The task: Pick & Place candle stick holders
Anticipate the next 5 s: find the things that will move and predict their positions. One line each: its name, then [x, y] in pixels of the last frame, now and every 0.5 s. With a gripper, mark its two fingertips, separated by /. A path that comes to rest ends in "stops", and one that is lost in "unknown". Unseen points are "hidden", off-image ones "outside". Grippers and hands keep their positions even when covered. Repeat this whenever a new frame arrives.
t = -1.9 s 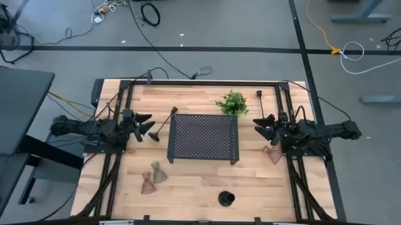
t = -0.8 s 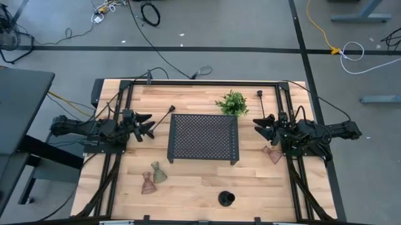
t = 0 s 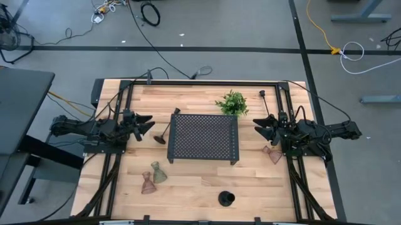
black candlestick holder: [167, 128] [167, 128] [162, 126] [158, 123] [159, 123] [163, 126] [166, 127] [165, 126] [161, 125] stops
robot's left gripper: [153, 117]/[156, 123] [146, 111]/[150, 117] [146, 114]/[153, 120] [150, 119]/[156, 125] [149, 118]/[156, 124] [155, 121]/[161, 127] [157, 121]/[163, 127] [157, 121]/[164, 127] [157, 120]/[163, 126] [154, 118]/[159, 123] [153, 124]/[159, 128]

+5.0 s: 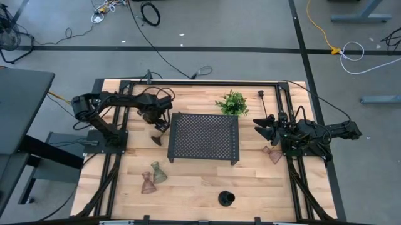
black candlestick holder: [161, 128] [167, 130] [175, 128] [176, 127] [178, 127] [178, 127] [178, 127] [178, 127] [177, 127] [177, 125] [174, 127]
robot's left gripper: [153, 124]/[159, 128] [150, 117]/[156, 122] [157, 112]/[163, 116] [159, 116]/[161, 121] [169, 115]/[166, 122] [171, 121]/[169, 126] [171, 124]/[168, 129] [173, 123]/[171, 127] [166, 119]/[165, 124] [165, 123]/[165, 126] [161, 124]/[160, 127]

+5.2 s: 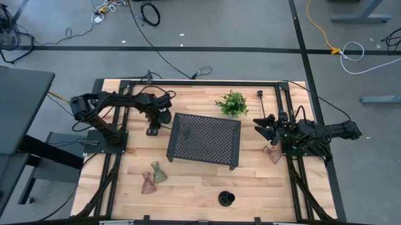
black candlestick holder: [171, 129] [161, 127] [152, 122] [155, 113] [161, 114] [164, 118] [170, 117] [176, 115] [178, 116] [180, 121] [184, 124]
robot's left gripper: [159, 126]/[159, 129] [149, 122]/[149, 126] [128, 119]/[128, 123] [138, 105]/[138, 110] [141, 108]/[141, 112] [145, 111]/[145, 115] [153, 111]/[153, 115] [159, 104]/[158, 108] [161, 102]/[160, 106] [166, 105]/[165, 109] [168, 106]/[166, 110]
robot's right gripper: [253, 127]/[253, 120] [253, 127]/[253, 120] [253, 127]/[253, 120] [253, 127]/[253, 120] [253, 127]/[253, 120] [266, 109]/[263, 105] [263, 122]/[257, 115] [233, 113]/[236, 104] [207, 124]/[211, 111] [191, 121]/[196, 110] [184, 118]/[189, 108]

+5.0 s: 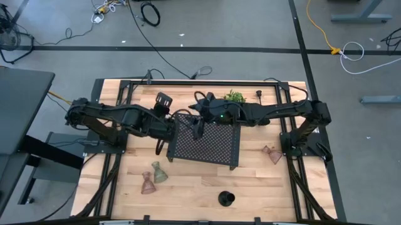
black candlestick holder: [184, 124] [186, 126] [187, 130] [187, 134] [186, 136] [185, 136] [185, 135] [184, 136] [185, 135] [188, 131] [190, 127]
robot's right gripper: [184, 118]/[189, 108] [180, 121]/[183, 112] [176, 124]/[179, 115] [181, 118]/[183, 110] [177, 125]/[179, 117] [178, 123]/[180, 116] [177, 130]/[179, 122] [178, 128]/[178, 127] [177, 126]/[177, 124] [180, 122]/[180, 119] [182, 128]/[182, 124]

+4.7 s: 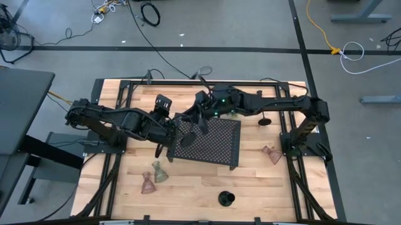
black candlestick holder: [189, 129] [190, 125] [190, 123] [190, 122] [190, 120] [188, 118] [188, 117] [187, 116] [188, 114] [191, 110] [197, 108]
robot's left gripper: [169, 109]/[168, 110] [169, 104]/[167, 108] [169, 105]/[168, 109] [170, 107]/[169, 112] [171, 107]/[170, 112] [172, 107]/[171, 112] [173, 108]/[172, 113] [174, 109]/[173, 114] [175, 109]/[174, 114] [167, 97]/[167, 106] [155, 94]/[156, 104]
robot's right gripper: [181, 119]/[182, 116] [185, 136]/[185, 132] [197, 137]/[197, 133] [184, 127]/[184, 121] [179, 118]/[182, 108] [174, 115]/[178, 104] [175, 111]/[176, 110] [178, 110]/[179, 110] [183, 100]/[183, 100] [190, 99]/[190, 99] [194, 103]/[194, 103]

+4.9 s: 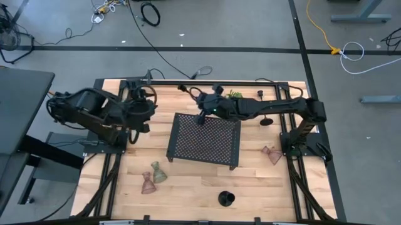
black candlestick holder: [193, 106] [211, 116] [225, 123] [231, 124] stops
robot's left gripper: [156, 94]/[157, 104] [149, 94]/[151, 105] [152, 96]/[154, 107] [160, 102]/[161, 112] [164, 103]/[166, 113] [164, 104]/[166, 114] stops
robot's right gripper: [196, 100]/[196, 100] [203, 116]/[203, 116] [223, 122]/[223, 122] [232, 123]/[232, 123] [231, 121]/[231, 121] [228, 120]/[228, 120] [227, 120]/[230, 118] [233, 122]/[238, 117] [251, 113]/[259, 109] [263, 93]/[271, 91] [265, 83]/[273, 83]

